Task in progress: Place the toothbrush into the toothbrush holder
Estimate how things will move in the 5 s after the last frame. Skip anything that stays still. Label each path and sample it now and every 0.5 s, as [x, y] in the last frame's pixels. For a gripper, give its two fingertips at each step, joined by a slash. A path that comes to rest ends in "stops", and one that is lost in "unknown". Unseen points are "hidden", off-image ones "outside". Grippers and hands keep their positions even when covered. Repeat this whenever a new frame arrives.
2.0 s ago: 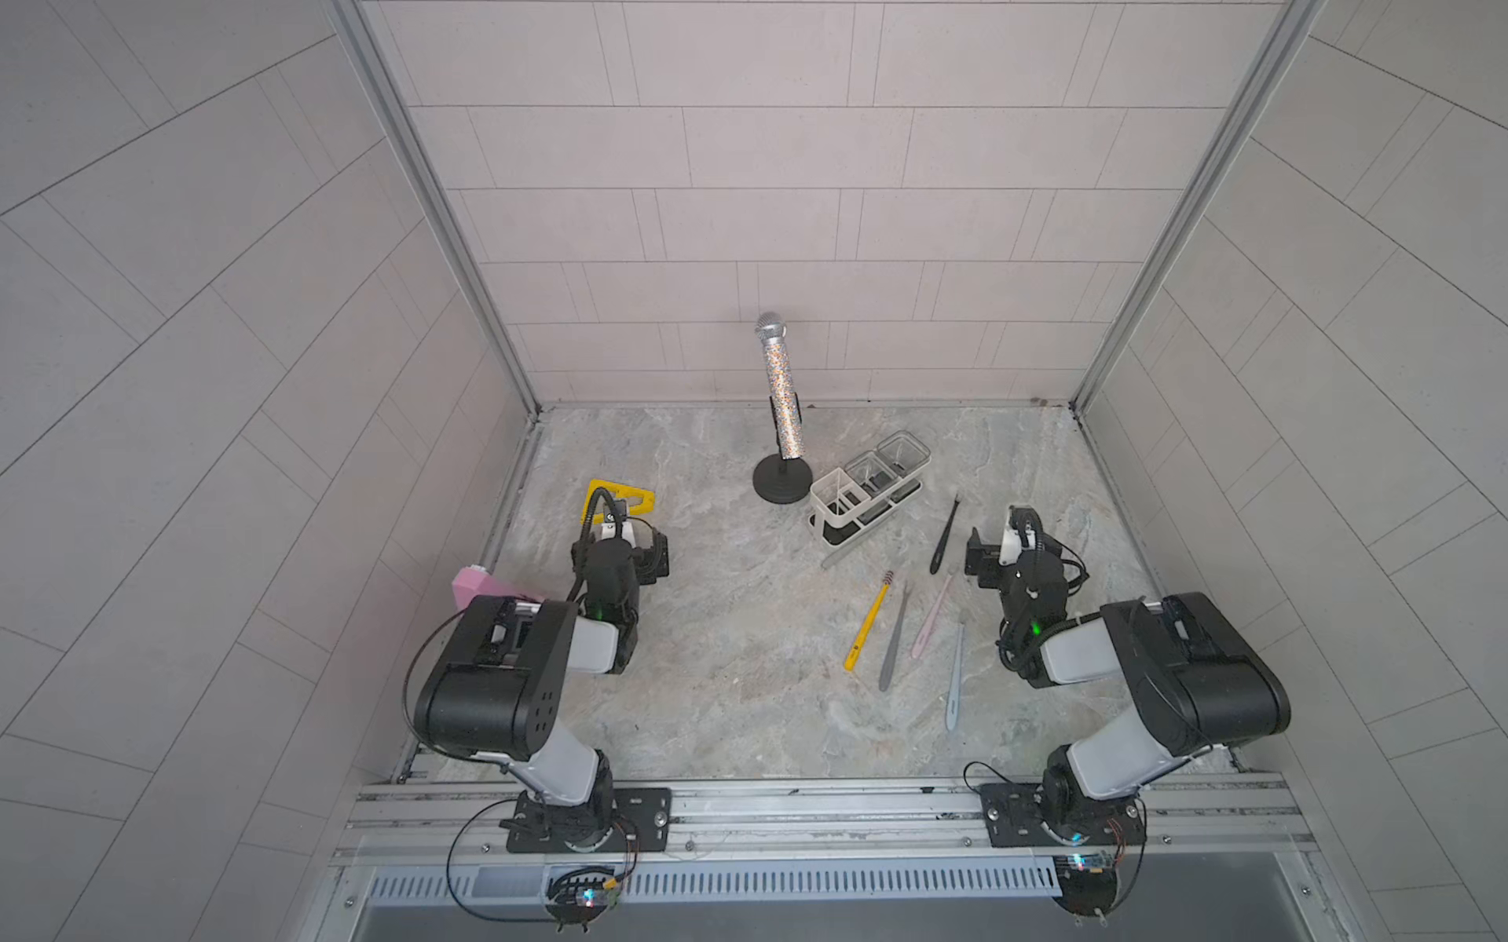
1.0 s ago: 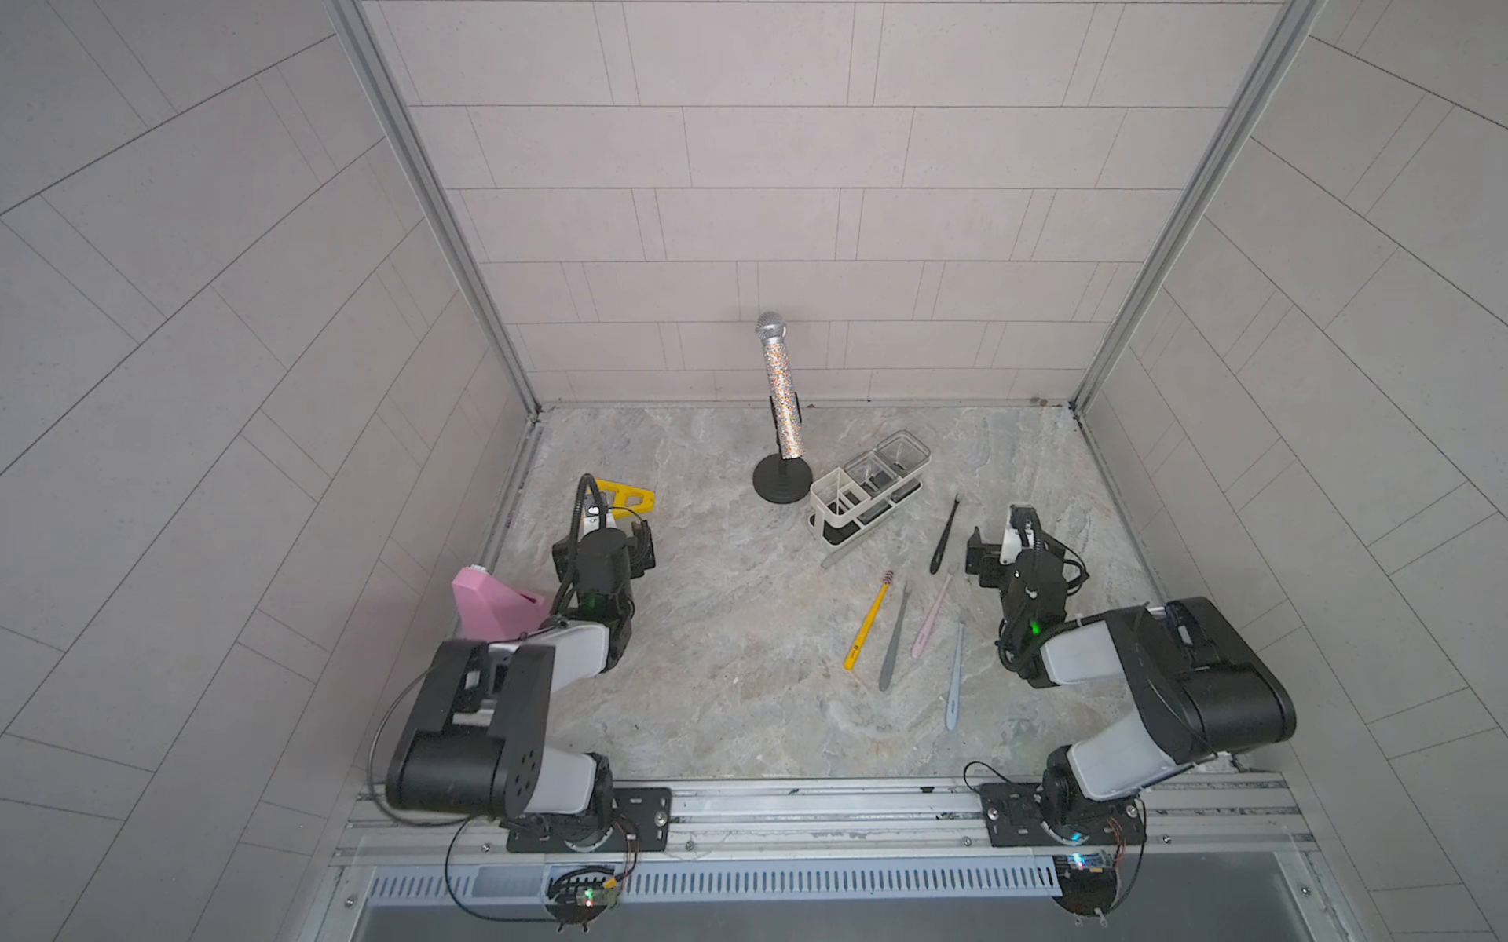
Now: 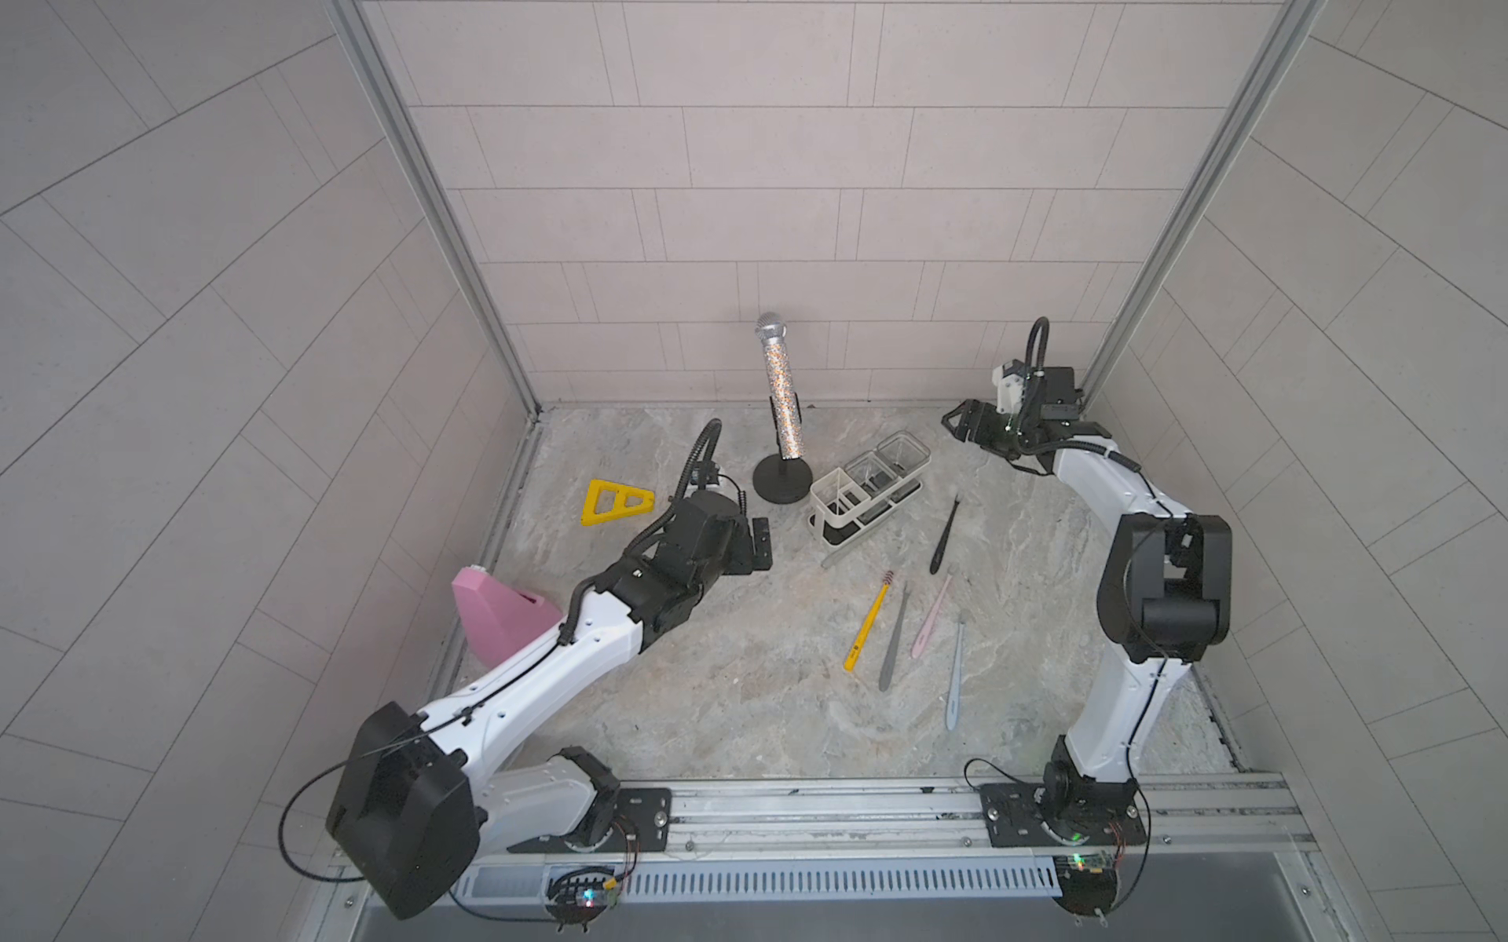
white toothbrush holder: [870, 487] [865, 490] [821, 530] [794, 553] [794, 553] [796, 563] [778, 565] stops
left gripper: [721, 518]/[763, 518] [738, 518]/[778, 518] [748, 531]/[782, 528] [752, 539]/[782, 535] [756, 549]/[787, 544] [766, 568]/[794, 556] [764, 591]/[789, 576] [755, 602]/[774, 583] [747, 603]/[761, 582] stops
right gripper: [942, 422]/[971, 405] [891, 429]/[917, 417] [846, 474]/[869, 458] [825, 497]/[846, 476] [893, 516]/[921, 492] [801, 542]/[825, 523] [783, 558]/[799, 536] [809, 550]/[819, 524] [844, 538]/[853, 516] [844, 547]/[865, 539] [855, 566]/[869, 559]

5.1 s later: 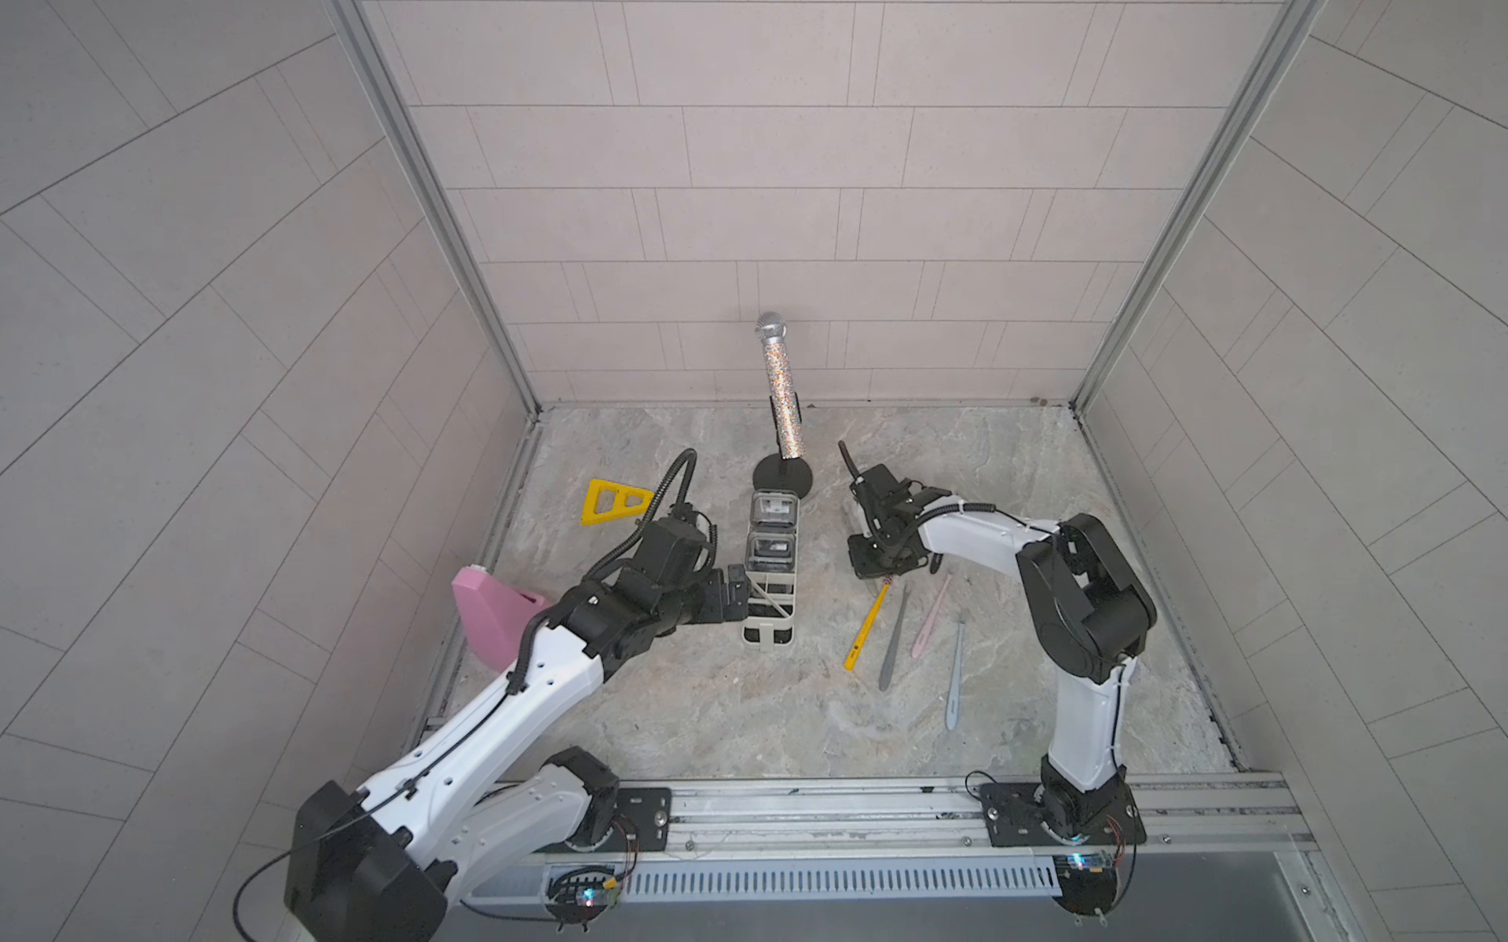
pale green toothbrush: [862, 546] [865, 551] [836, 584] [776, 677] [745, 730] stops
left gripper: [742, 603]/[756, 582] [747, 582]/[759, 553] [784, 560]/[805, 531] [792, 557]/[815, 534] [754, 570]/[771, 546] [727, 604]/[738, 574] [717, 649]/[726, 616] [713, 689]/[722, 654] [734, 705]/[753, 675] [756, 722]/[783, 696] [760, 731]/[787, 710]
right gripper: [858, 570]/[870, 563] [867, 572]/[874, 563] [835, 589]/[842, 579] [819, 600]/[824, 592] [816, 685]/[828, 677] [811, 732]/[826, 728] [803, 715]/[816, 720] [802, 700]/[814, 713] [830, 689]/[845, 710] [858, 678]/[875, 706] [871, 672]/[891, 705]

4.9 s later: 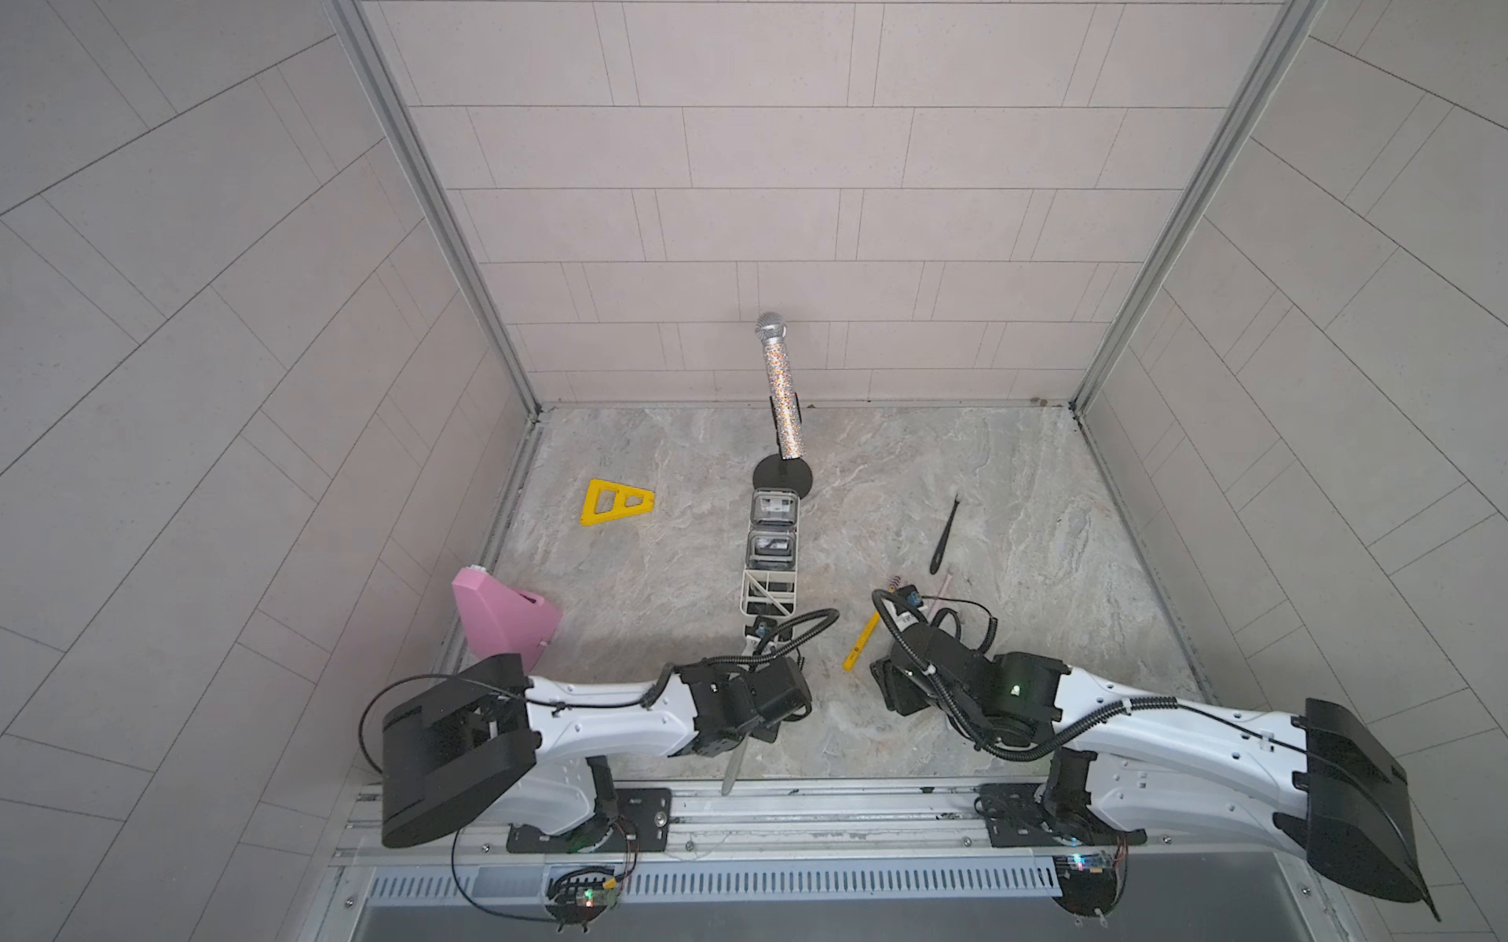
pale green toothbrush: [745, 735] [714, 730] [721, 659] [751, 614] [756, 600] [759, 595] [764, 593] [766, 593] [773, 585] [771, 592] [767, 603]
left gripper: [768, 732]/[799, 709] [728, 723]/[738, 716] [728, 657]/[738, 655] [752, 601]/[762, 596] [750, 575]/[761, 568] [746, 566]/[757, 547] [749, 562]/[757, 534] [760, 561]/[763, 543] [767, 562]/[772, 553] stops
right gripper: [874, 671]/[893, 704] [858, 674]/[884, 706] [785, 659]/[818, 633] [747, 633]/[778, 603] [740, 622]/[767, 600] [745, 624]/[765, 605] [744, 632]/[760, 616] [742, 633]/[752, 619] [749, 625]/[758, 611] [744, 628]/[754, 615] [738, 632]/[748, 620]

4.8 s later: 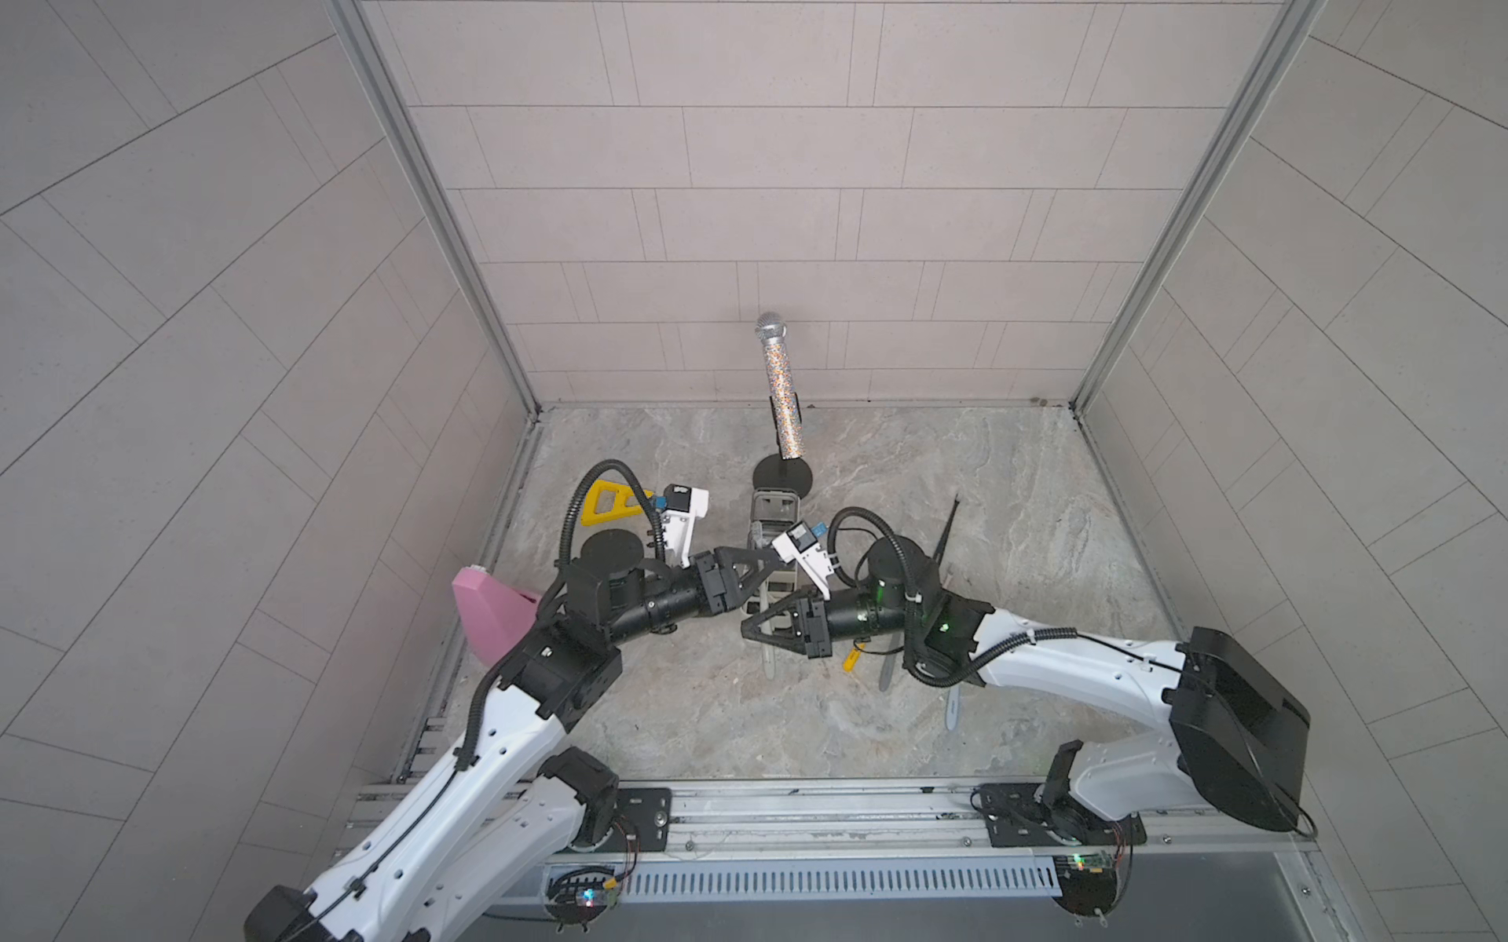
pale green toothbrush: [768, 601] [765, 606] [763, 608] [765, 608] [766, 608] [770, 608] [770, 608] [754, 585] [743, 565] [764, 571] [768, 566]
left gripper: [775, 563]/[782, 551] [779, 576]/[786, 559] [780, 583]/[787, 564] [776, 587]/[779, 567] [769, 585]/[769, 571] [755, 565]/[759, 555] [752, 560]/[756, 551] [732, 536]/[738, 524] [717, 510]/[725, 496] [741, 504]/[750, 495] [748, 506]/[757, 497]
right gripper: [740, 631]/[749, 619] [736, 633]/[746, 621] [737, 635]/[746, 622] [742, 637]/[751, 623] [745, 636]/[754, 624] [756, 643]/[765, 630] [759, 647]/[768, 633] [796, 632]/[814, 618] [836, 620]/[863, 606] [848, 631]/[878, 617] [855, 629]/[886, 615]

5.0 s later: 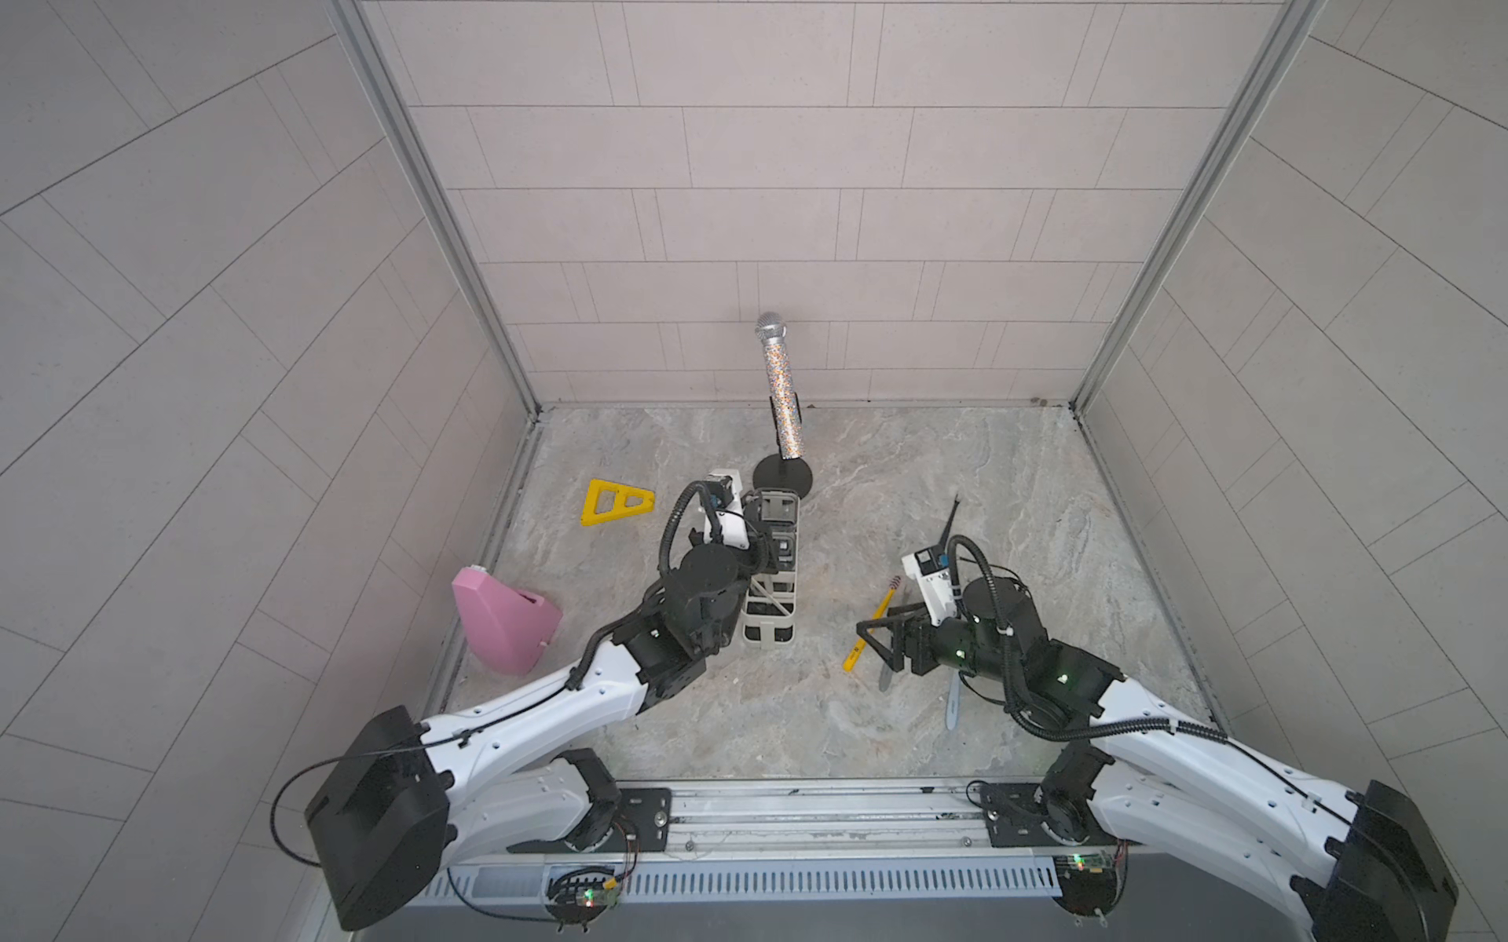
left gripper: [749, 506]/[759, 497] [768, 502]/[778, 495] [773, 497]/[782, 490] [773, 517]/[784, 510] [772, 538]/[785, 531] [769, 553]/[785, 548] [756, 552]/[790, 547] [737, 558]/[775, 552] [714, 569]/[751, 561] [693, 580]/[729, 570] [702, 582]/[736, 573]

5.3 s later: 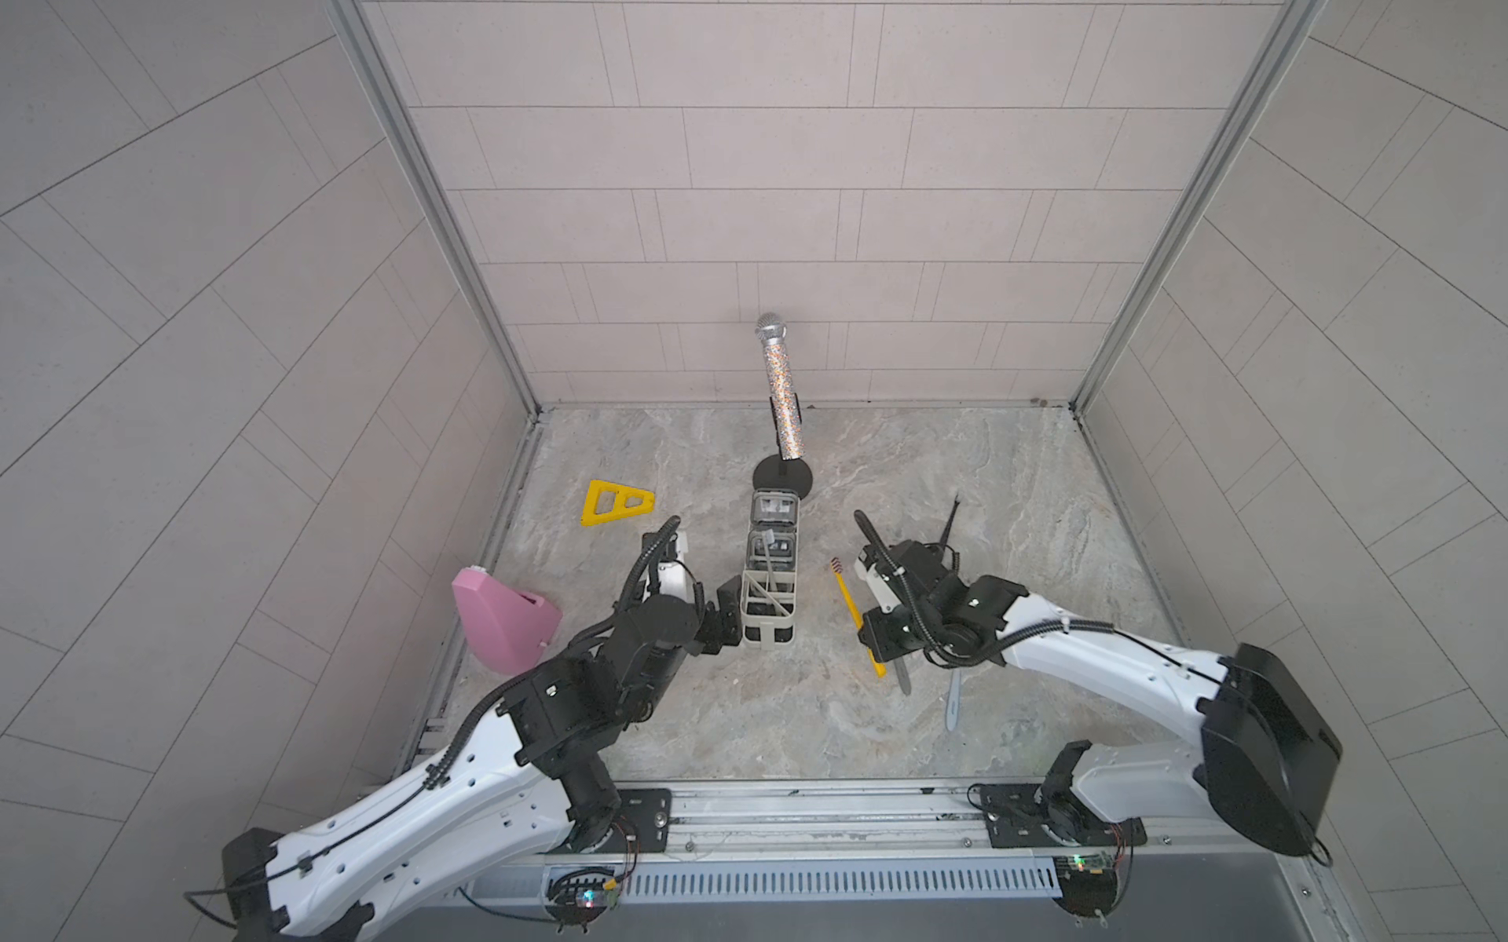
yellow toothbrush: [858, 617] [837, 605] [817, 615] [804, 620] [767, 601] [731, 569] [733, 565] [745, 570] [752, 579] stops
left gripper: [707, 584]/[740, 575] [763, 584]/[793, 565] [788, 579]/[819, 566] [782, 582]/[802, 573] [747, 565]/[761, 558] [714, 535]/[727, 526] [719, 542]/[730, 535] [730, 551]/[742, 544] [740, 563]/[754, 556] stops
right gripper: [858, 638]/[870, 631] [837, 630]/[848, 622] [818, 642]/[827, 633] [814, 649]/[831, 632] [824, 649]/[856, 622] [843, 648]/[876, 622] [846, 650]/[879, 624] [848, 652]/[884, 626] stops

